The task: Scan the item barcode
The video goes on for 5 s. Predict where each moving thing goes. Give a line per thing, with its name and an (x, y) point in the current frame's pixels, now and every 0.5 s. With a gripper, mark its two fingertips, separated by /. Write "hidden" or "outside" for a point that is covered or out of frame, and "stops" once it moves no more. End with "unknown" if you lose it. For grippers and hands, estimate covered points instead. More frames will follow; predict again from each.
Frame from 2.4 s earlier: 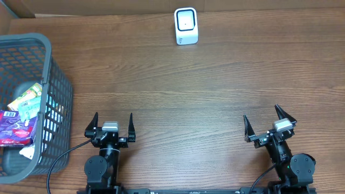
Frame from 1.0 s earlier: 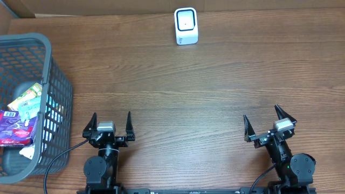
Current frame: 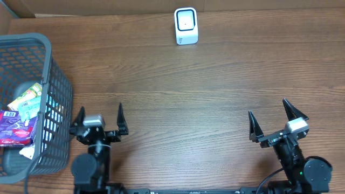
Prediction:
teal packet: (33, 108) (33, 108) hidden (33, 108) (33, 108) (33, 108) (34, 108) (41, 106) (47, 103) stops
robot's left gripper: (85, 108)/(117, 105) (64, 70)/(104, 68) (68, 48)/(108, 46) (6, 104)/(33, 73) outside/(1, 106) (12, 149)/(21, 121) (25, 139)/(26, 137) (4, 119)/(4, 119) outside (18, 104)/(31, 85) (13, 93)/(37, 79)
robot's right gripper: (250, 111)/(282, 100) (255, 96)/(289, 82) (247, 84)/(276, 73) (242, 88)/(269, 78) (242, 87)/(269, 78) (240, 89)/(267, 81) (240, 90)/(265, 82) (240, 90)/(265, 82) (240, 89)/(265, 82) (239, 89)/(265, 82) (237, 88)/(262, 82)

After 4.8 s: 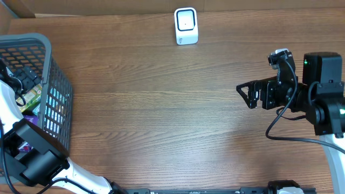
green and yellow snack packet: (26, 98) (27, 99) (29, 101) (30, 100) (32, 99) (16, 83) (24, 63) (103, 70) (170, 96) (178, 102) (178, 102)
robot's left gripper: (14, 96)/(35, 78) (22, 98)/(47, 91) (16, 91)/(43, 89) (15, 95)/(42, 95) (30, 94)/(35, 93) (22, 88)/(25, 87) outside (115, 59)/(117, 59) (174, 92)/(176, 92) (166, 75)/(182, 73) (48, 65)/(79, 47)

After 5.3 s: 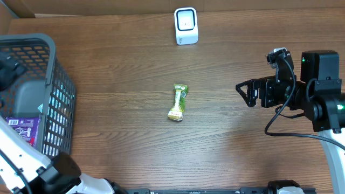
teal packet: (53, 103) (53, 103) hidden hidden hidden hidden (23, 44) (113, 60) (155, 88) (153, 100) (151, 102)
robot's left gripper: outside/(22, 67) (20, 107)/(37, 83) (41, 114)/(57, 93) (43, 118)/(60, 98) (50, 112)/(58, 103) (40, 101)/(41, 100) (2, 61)/(4, 60) (114, 59)/(116, 59) (150, 90)/(158, 89) (144, 92)/(163, 89) (139, 35)/(169, 33)

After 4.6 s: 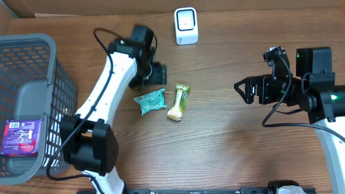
robot's left gripper: (143, 85)/(164, 82) (142, 25)/(172, 23) (145, 17)/(175, 14) (120, 7)/(153, 1) (105, 5)/outside (104, 5)/outside (102, 8)/(136, 1) (101, 8)/outside (101, 13)/(133, 3) (96, 16)/(128, 5) (92, 15)/(125, 4)
robot's right gripper: (235, 87)/(260, 82) (235, 87)/(260, 82) (235, 90)/(260, 85) (235, 90)/(260, 85) (235, 90)/(260, 85) (235, 90)/(260, 85) (235, 91)/(260, 87) (235, 92)/(260, 88) stops

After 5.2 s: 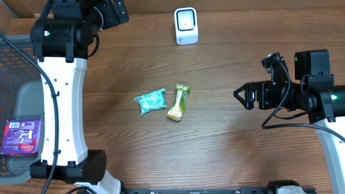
purple Carefree pack: (21, 137) (21, 137) (21, 137) (21, 137) (21, 137) (21, 137) (22, 136) (22, 135) (23, 131) (24, 129) hidden
robot's left gripper: (88, 16)/(120, 3) (76, 23)/(107, 9) (51, 43)/(82, 27) (17, 69)/(45, 47) outside/(10, 80) (6, 130)/(19, 102) (23, 140)/(34, 118) (30, 131)/(30, 131) (11, 111)/(11, 111) (25, 134)/(37, 109) (33, 136)/(42, 120)

